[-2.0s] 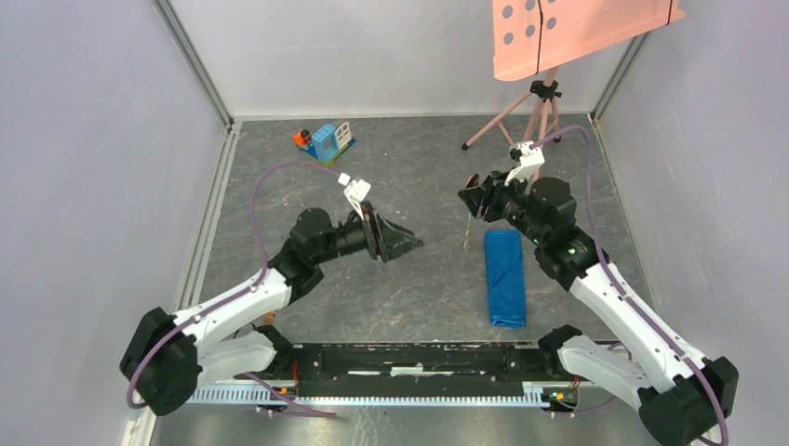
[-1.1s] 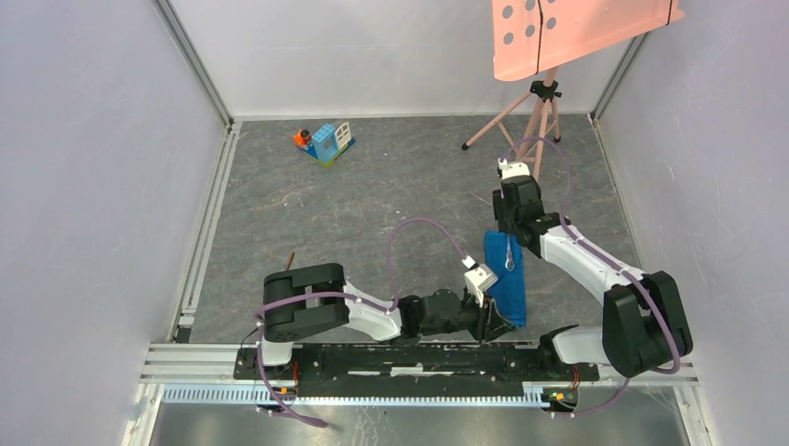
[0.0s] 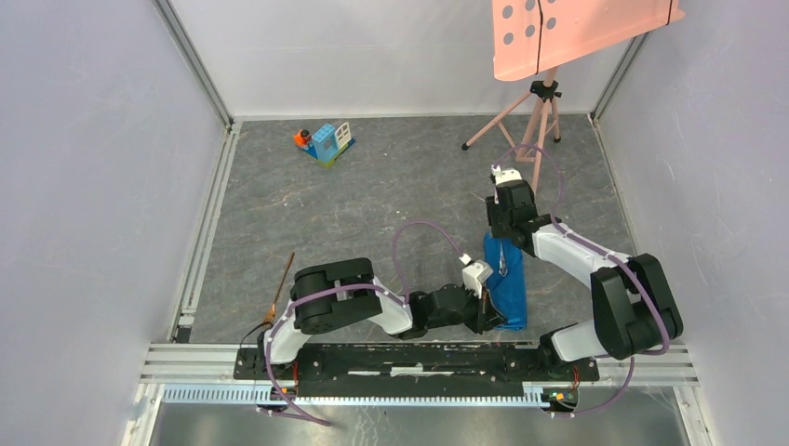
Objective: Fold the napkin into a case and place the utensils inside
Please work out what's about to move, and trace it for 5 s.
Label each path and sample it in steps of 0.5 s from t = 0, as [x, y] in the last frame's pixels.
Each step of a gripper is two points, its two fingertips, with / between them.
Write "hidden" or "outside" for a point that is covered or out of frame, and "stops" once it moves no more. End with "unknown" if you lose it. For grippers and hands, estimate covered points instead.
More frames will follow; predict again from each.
copper spoon: [501, 244] [498, 249] [498, 256] [498, 267] [498, 271] stops
robot's left gripper: [508, 320]/[508, 320] [507, 317]/[507, 317] [507, 316]/[507, 316] [507, 316]/[507, 316] [507, 316]/[507, 316] [503, 315]/[509, 317] [451, 291]/[465, 296] [306, 297]/[318, 265] [269, 266]/[276, 230] [275, 298]/[266, 270] [279, 308]/[270, 291]
robot's right gripper: [494, 226]/[506, 224] [490, 236]/[501, 234] [492, 245]/[503, 244] [493, 258]/[504, 257] [491, 260]/[502, 259] [484, 260]/[507, 258] [474, 213]/[501, 205] [460, 247]/[483, 235] [454, 253]/[476, 238] stops

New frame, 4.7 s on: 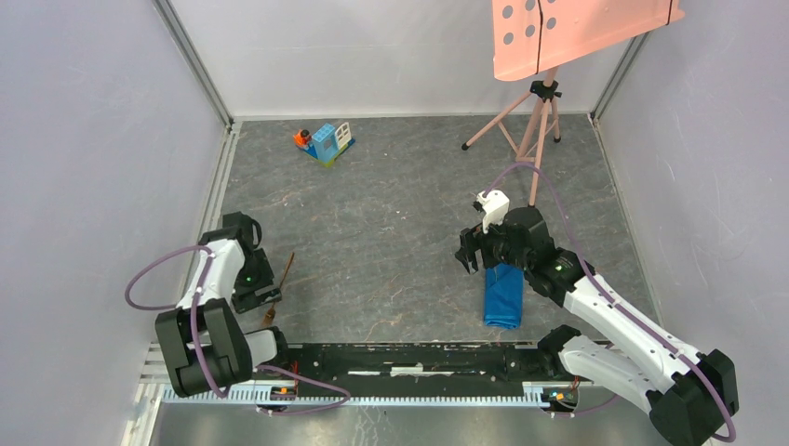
copper fork: [280, 291] [280, 291] [308, 280] [374, 276] [425, 272] [435, 266] [432, 264] [429, 262] [425, 260] [419, 262] [417, 263]
robot's left gripper: [278, 300]/[267, 274] [276, 304]/[272, 296] [273, 296]/[273, 296] [381, 260]/[381, 260] [417, 268]/[417, 268] [440, 260]/[440, 260] [443, 268]/[443, 268] [433, 278]/[438, 279] [424, 268]/[424, 268] [419, 276]/[419, 276] [420, 277]/[420, 277]
robot's right gripper: [456, 254]/[479, 239] [457, 254]/[480, 240] [459, 254]/[483, 240] [456, 259]/[481, 246] [460, 269]/[475, 267] [447, 254]/[455, 252] [441, 251]/[441, 251] [437, 234]/[437, 234] [430, 227]/[437, 225] [421, 245]/[430, 242] [418, 249]/[423, 248]

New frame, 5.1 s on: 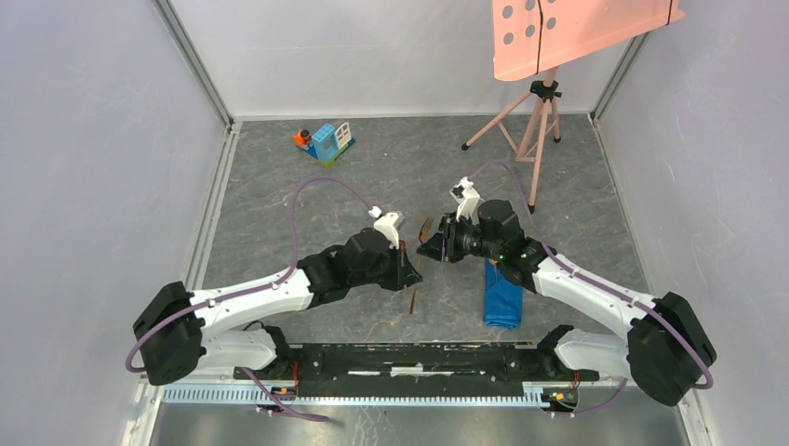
copper fork: [418, 264] [470, 231] [503, 226] [514, 230] [513, 237] [515, 247] [516, 256] [515, 267] stops
robot's left gripper: [421, 277]/[421, 277] [420, 278]/[428, 280] [505, 326]/[505, 326] [509, 337]/[509, 337] [505, 331]/[505, 331] [506, 330]/[506, 330] [506, 328]/[506, 328] [506, 328]/[506, 328] [505, 327]/[505, 327] [486, 329]/[494, 331] [378, 216]/[399, 235]
robot's right gripper: [418, 249]/[421, 248] [458, 220]/[458, 220] [512, 213]/[512, 213] [511, 216]/[511, 216] [511, 227]/[511, 227] [514, 246]/[514, 246] [518, 253]/[518, 253] [516, 264]/[516, 264] [512, 265]/[522, 267] [510, 202]/[540, 196] [596, 206]/[655, 179]

